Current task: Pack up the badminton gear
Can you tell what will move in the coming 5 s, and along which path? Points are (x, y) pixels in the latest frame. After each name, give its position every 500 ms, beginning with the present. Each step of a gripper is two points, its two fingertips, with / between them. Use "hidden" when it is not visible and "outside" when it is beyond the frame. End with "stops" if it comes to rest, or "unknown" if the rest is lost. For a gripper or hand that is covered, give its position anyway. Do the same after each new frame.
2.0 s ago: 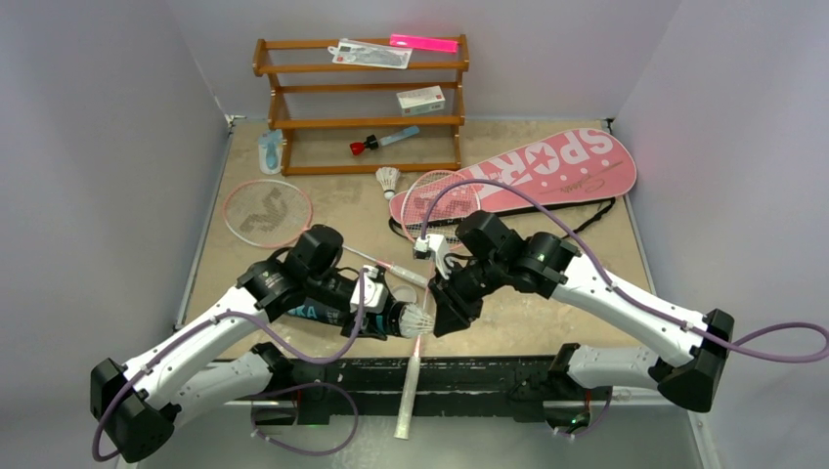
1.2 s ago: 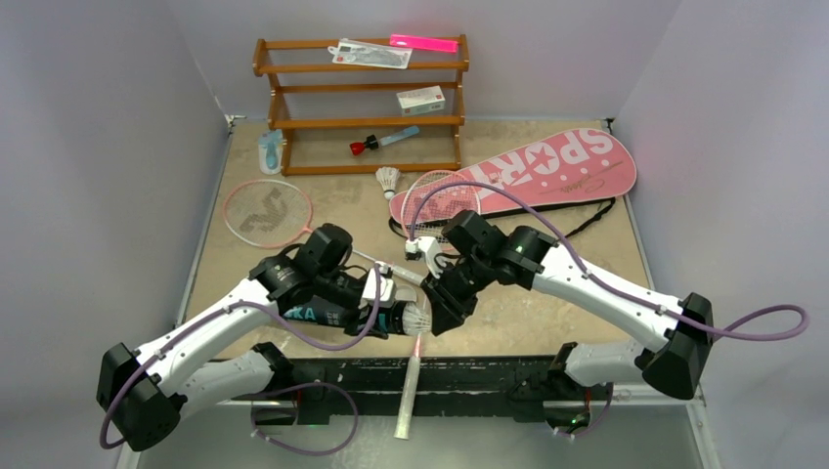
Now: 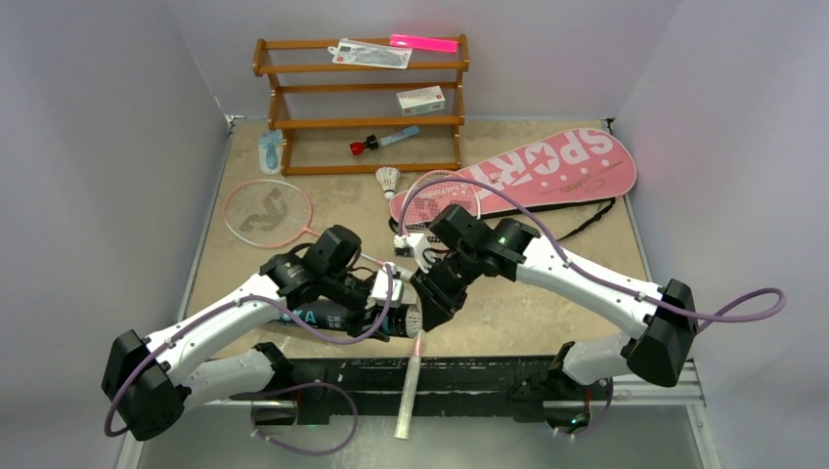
black shuttlecock tube: (347, 316) (347, 316) (347, 317) (346, 314) (342, 309) (342, 309) (342, 308) (341, 309) (339, 310) (335, 304) (326, 293)
white feather shuttlecock: (411, 321) (407, 321) (403, 319) (405, 314) (405, 305) (404, 304) (403, 303) (403, 303) hidden hidden (385, 267)
robot's left gripper: (397, 310)/(390, 338) (396, 312)/(389, 339) (396, 311)/(389, 338) (396, 307)/(390, 336) (395, 296)/(392, 325) (395, 294)/(392, 324) (394, 294)/(391, 323) (395, 296)/(391, 326) (394, 297)/(390, 327) (394, 297)/(390, 327) (380, 268)/(383, 299)
robot's right gripper: (424, 328)/(428, 321) (418, 325)/(422, 319) (407, 322)/(412, 314) (421, 329)/(430, 309) (421, 305)/(431, 290) (412, 296)/(417, 290) (411, 300)/(414, 294) (407, 302)/(410, 298) (401, 306)/(404, 301) (407, 309)/(416, 293) (428, 292)/(446, 273)

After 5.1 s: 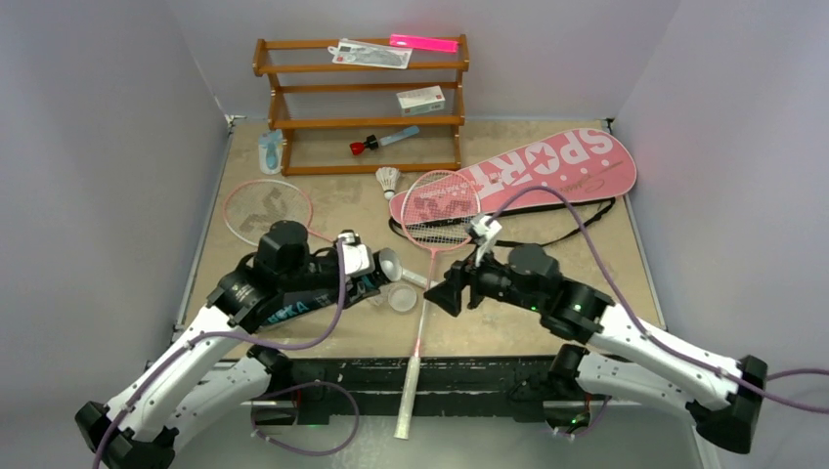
black shuttlecock tube: (325, 291) (302, 284) (288, 274) (277, 266) (278, 268) (290, 270) (322, 272) (366, 270) (368, 280) (372, 276) (377, 275)
white feather shuttlecock: (385, 267) (350, 231) (318, 212) (305, 205) (306, 209) (317, 216) (346, 226) (374, 231) (379, 256) (376, 241) (376, 240)
white feather shuttlecock: (372, 290) (372, 290) (372, 290) (372, 290) (372, 290) (386, 278) (424, 246) (455, 233) (420, 214) (427, 203) (427, 203)
robot's left gripper: (374, 260)/(380, 290) (336, 229)/(356, 254) (297, 211)/(326, 228) (288, 207)/(318, 225) (290, 213)/(319, 232) (290, 215)/(319, 236) (336, 222)/(357, 250) (378, 226)/(389, 257) (383, 246)/(389, 281) (379, 231)/(389, 263) (383, 223)/(392, 253)
robot's right gripper: (424, 293)/(443, 275) (389, 287)/(408, 271) (358, 263)/(375, 248) (348, 272)/(362, 255) (351, 288)/(360, 273) (359, 276)/(365, 268) (410, 224)/(418, 217) (454, 210)/(463, 202) (415, 188)/(421, 178) (422, 177)/(428, 165) (425, 179)/(430, 167)

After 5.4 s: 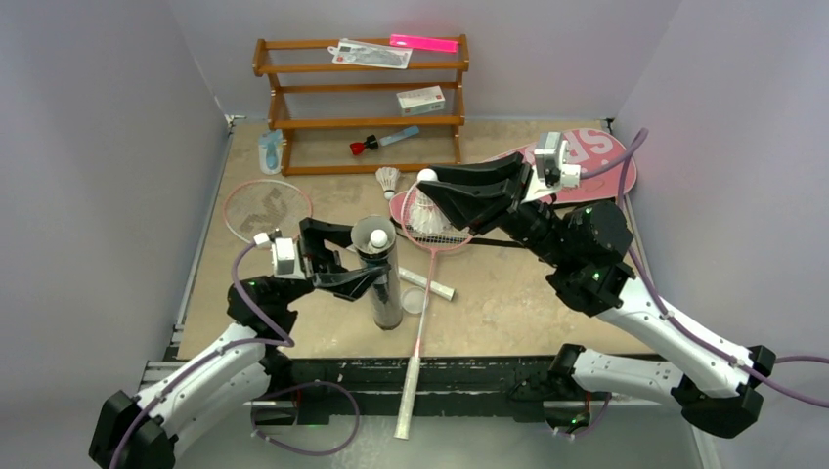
white feather shuttlecock: (427, 203) (390, 203) (380, 206) (373, 217) (372, 223) stops
robot's left gripper: (377, 226)/(388, 262) (377, 223)/(391, 261) (361, 229)/(379, 267) (325, 219)/(355, 243) (312, 218)/(343, 233) (312, 216)/(343, 232) (310, 216)/(341, 232) (318, 219)/(349, 235) stops
robot's right gripper: (421, 178)/(427, 167) (379, 178)/(384, 166) (371, 182)/(374, 170) (359, 193)/(362, 182) (358, 199)/(361, 189) (356, 199)/(360, 189) (355, 198)/(359, 188) (349, 202)/(354, 193) (346, 201)/(351, 191) (354, 194)/(360, 185) (359, 197)/(364, 188)

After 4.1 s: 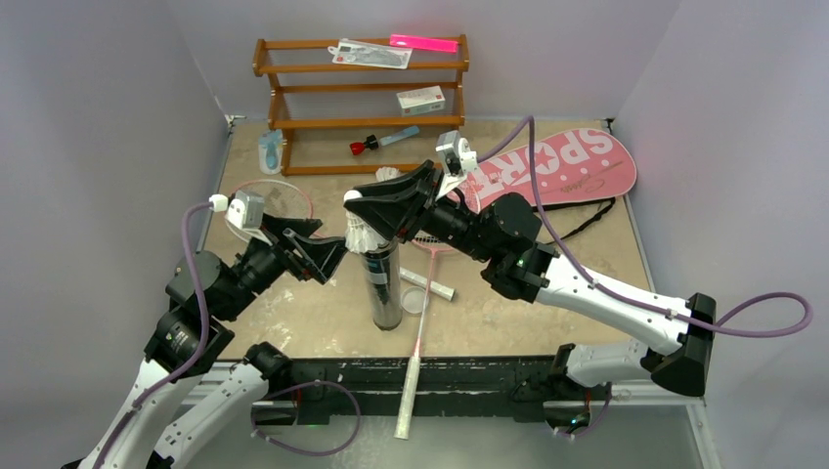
robot's right gripper: (346, 199)/(351, 190) (358, 193)/(364, 184) (360, 196)/(365, 187) (362, 193)/(368, 185) (363, 195)/(369, 187) (364, 198)/(370, 189) (364, 198)/(370, 189) (365, 199)/(370, 189) (363, 204)/(372, 189) (365, 209)/(378, 187) (366, 213)/(374, 198)

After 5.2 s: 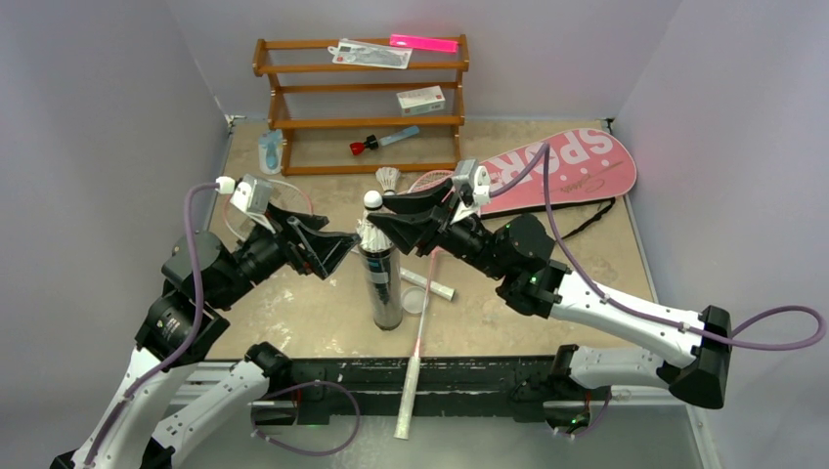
white feather shuttlecock: (374, 225) (374, 228) (376, 231) (376, 232) (377, 233) (380, 234) (379, 236) (378, 238) (378, 238) (377, 244) (376, 253)
robot's left gripper: (330, 217)/(358, 233) (329, 217)/(358, 234) (322, 215)/(352, 231) (332, 191)/(361, 208) (347, 192)/(376, 209) (341, 203)/(367, 221) (330, 215)/(356, 237) (347, 220)/(361, 231) (352, 224)/(361, 231) stops
robot's right gripper: (369, 213)/(377, 199) (370, 215)/(376, 202) (371, 221)/(377, 209) (371, 224)/(377, 212) (368, 231)/(379, 209) (364, 241)/(383, 201) (376, 224)/(389, 196) (371, 200)/(371, 200) (368, 206)/(368, 205) (365, 213)/(365, 213) (363, 222)/(363, 222)

